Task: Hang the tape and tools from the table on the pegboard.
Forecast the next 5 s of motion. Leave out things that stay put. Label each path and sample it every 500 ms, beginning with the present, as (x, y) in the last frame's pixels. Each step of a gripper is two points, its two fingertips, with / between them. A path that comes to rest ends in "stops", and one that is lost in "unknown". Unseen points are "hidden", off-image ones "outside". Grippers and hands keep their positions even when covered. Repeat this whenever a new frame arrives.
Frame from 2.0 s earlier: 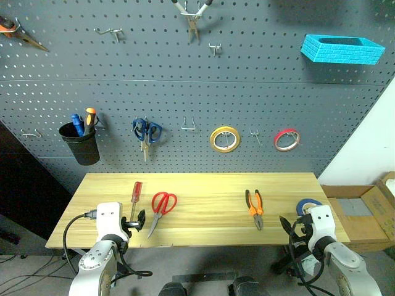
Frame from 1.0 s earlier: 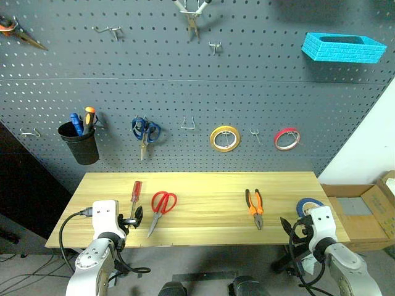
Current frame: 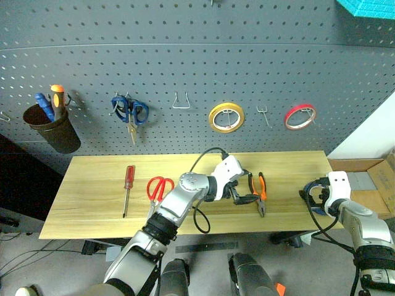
blue tape roll: (320, 199) (320, 194) (320, 189) (303, 181) (300, 146) (264, 134) (258, 137) (253, 139) (260, 137) (266, 126) (267, 122)
orange and black pliers: (259, 193) (260, 190) (261, 188) (261, 191) (254, 200) (254, 203) (254, 204) (254, 204) (256, 201) (262, 194) (259, 192)
red scissors: (157, 195) (157, 194) (156, 192) (157, 194) (158, 206) (160, 207) (160, 207) (160, 207) (161, 204) (162, 197) (160, 195)
red-handled screwdriver: (128, 189) (127, 186) (126, 184) (130, 187) (131, 199) (131, 200) (132, 201) (132, 201) (133, 198) (133, 189) (131, 187)
left gripper: (247, 171)/(260, 197) (254, 169)/(266, 196) (261, 167)/(272, 194) (238, 171)/(252, 193) (215, 144)/(236, 159) (211, 140)/(233, 149) (217, 143)/(237, 153) (223, 145)/(243, 156) (221, 161)/(240, 175) (210, 191)/(229, 209) (209, 187)/(228, 204)
right gripper: (299, 191)/(322, 185) (302, 190)/(321, 186) (305, 189)/(321, 187) (291, 191)/(299, 187) (276, 160)/(285, 154) (247, 149)/(254, 144) (245, 157)/(257, 147) (245, 164)/(262, 148) (247, 178)/(269, 165) (254, 188)/(278, 184) (252, 191)/(271, 187)

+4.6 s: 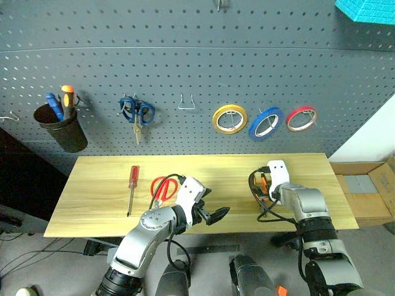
blue tape roll: (265, 123) (268, 121) (270, 119) (275, 121) (285, 126) (292, 128) (292, 128) (288, 126) (283, 125) (279, 120) (279, 117)
orange and black pliers: (262, 193) (259, 192) (256, 191) (238, 159) (212, 77) (217, 58) (216, 83) (211, 88) (206, 89) (198, 86) (196, 81)
red scissors: (160, 196) (159, 194) (158, 192) (162, 190) (170, 188) (175, 186) (175, 186) (173, 186) (171, 187) (167, 186) (165, 185)
red-handled screwdriver: (132, 188) (131, 186) (130, 184) (133, 181) (141, 177) (148, 175) (148, 175) (146, 175) (143, 177) (138, 176) (137, 175)
left gripper: (212, 190)/(230, 208) (209, 186)/(228, 203) (206, 183)/(226, 198) (189, 173)/(213, 185) (164, 139)/(194, 149) (175, 123)/(202, 131) (185, 120)/(210, 129) (171, 139)/(198, 147) (155, 163)/(184, 169) (146, 186)/(174, 190) (147, 194)/(165, 196)
right gripper: (254, 189)/(276, 185) (252, 191)/(269, 187) (251, 193)/(263, 190) (230, 161)/(246, 156) (199, 79)/(226, 73) (202, 58)/(228, 52) (204, 79)/(229, 71) (202, 127)/(223, 111) (202, 180)/(215, 155) (200, 211)/(209, 181) (196, 211)/(205, 181)

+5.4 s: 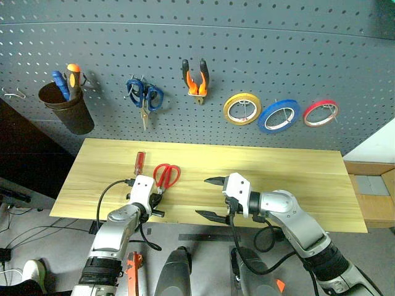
blue tape roll: (279, 117) (278, 118) (283, 126) (284, 134) (281, 133) (278, 133) (271, 133) (277, 121) (284, 110) (282, 115) (283, 122)
orange and black pliers: (196, 81) (197, 81) (206, 90) (211, 100) (207, 101) (206, 101) (201, 101) (200, 86) (194, 70) (200, 76) (207, 84)
red scissors: (164, 184) (167, 184) (155, 153) (144, 117) (160, 122) (160, 128) (153, 121) (141, 107) (128, 97) (137, 100) (150, 104)
red-handled screwdriver: (137, 175) (136, 175) (143, 177) (148, 181) (144, 183) (144, 183) (140, 184) (139, 176) (132, 170) (118, 152) (101, 129)
left gripper: (156, 194)/(160, 195) (159, 197)/(163, 198) (148, 167)/(153, 168) (138, 133)/(144, 134) (156, 137)/(161, 138) (154, 147)/(163, 147) (136, 162)/(169, 163) (104, 170)/(136, 171) (115, 163)/(144, 165) (106, 147)/(127, 148) (93, 127)/(107, 127)
right gripper: (195, 210)/(204, 181) (203, 184)/(220, 160) (201, 162)/(220, 138) (197, 139)/(221, 115) (199, 136)/(223, 113) (200, 140)/(223, 118) (197, 165)/(219, 139) (159, 175)/(175, 146) (162, 173)/(177, 146) (161, 161)/(179, 135) (159, 145)/(181, 121)

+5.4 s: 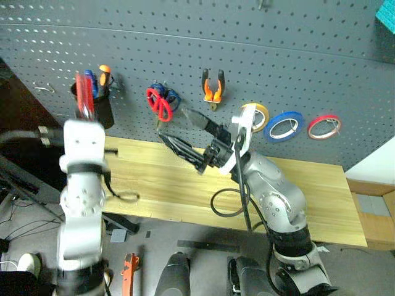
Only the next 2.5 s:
red-handled screwdriver: (87, 111) (69, 44) (71, 42) (78, 65) (85, 82) (90, 92)
left gripper: (83, 110)/(91, 110) (64, 43)/(73, 43) (67, 40)/(75, 40) (74, 63)/(82, 63) (63, 73)/(89, 75) (51, 86)/(99, 85)
right gripper: (158, 132)/(182, 109) (161, 108)/(187, 92) (164, 100)/(192, 88) (167, 105)/(195, 92) (168, 109)/(196, 95) (171, 113)/(199, 98)

